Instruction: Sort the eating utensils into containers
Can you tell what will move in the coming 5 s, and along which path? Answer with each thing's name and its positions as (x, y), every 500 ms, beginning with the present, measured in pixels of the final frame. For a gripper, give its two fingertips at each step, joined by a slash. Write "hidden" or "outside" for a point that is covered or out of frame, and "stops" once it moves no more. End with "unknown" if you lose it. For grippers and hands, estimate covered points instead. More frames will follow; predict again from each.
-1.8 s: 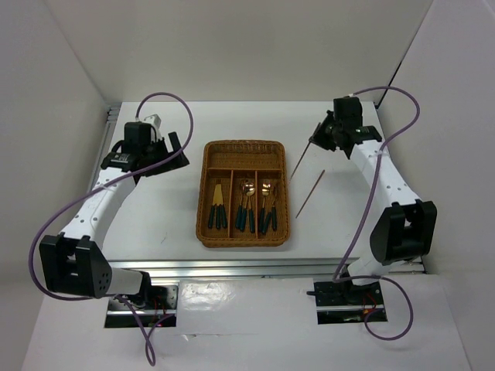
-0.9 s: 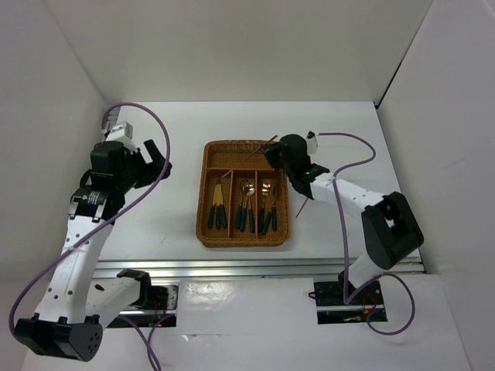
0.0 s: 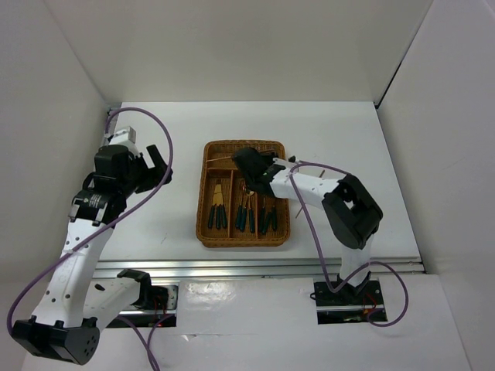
robot's right gripper: (255, 152)/(256, 154) (257, 153)/(258, 159) (246, 115)/(260, 132) (282, 104)/(307, 115) (316, 159)/(338, 169) (313, 170)/(330, 179) (311, 176)/(325, 183) (312, 179)/(322, 185) (313, 181)/(321, 185) (317, 181)/(321, 183) (320, 179)/(321, 180)

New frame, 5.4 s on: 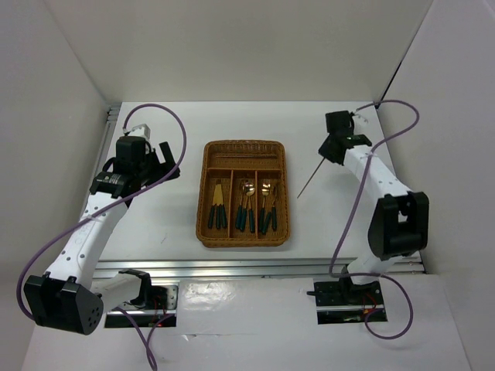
copper chopstick: (314, 173) (293, 168) (271, 163) (251, 158) (242, 160) (244, 167) (244, 168) (246, 165) stops
robot's right gripper: (327, 155)/(328, 155) (319, 133)/(319, 135) (283, 146)/(283, 147) (269, 151)/(269, 152) (263, 155)/(263, 156) (264, 163)/(264, 164) (264, 163)/(264, 164) (265, 157)/(268, 165) (266, 152)/(269, 165) (251, 118)/(260, 136) (263, 80)/(284, 90)

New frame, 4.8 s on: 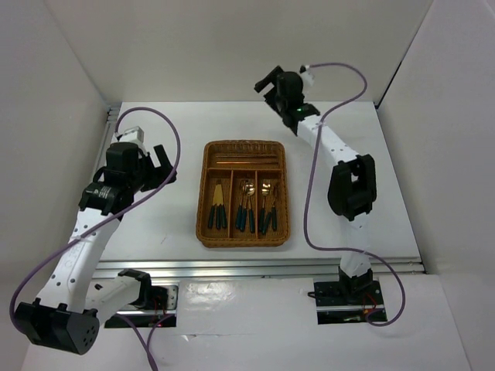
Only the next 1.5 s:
robot's left gripper: (149, 178)/(175, 170) (153, 170)/(179, 163) (159, 153)/(184, 148) (157, 155)/(183, 150)
robot's right gripper: (256, 84)/(272, 102) (285, 95)/(311, 97) (306, 144)/(332, 146) (311, 146)/(338, 150)

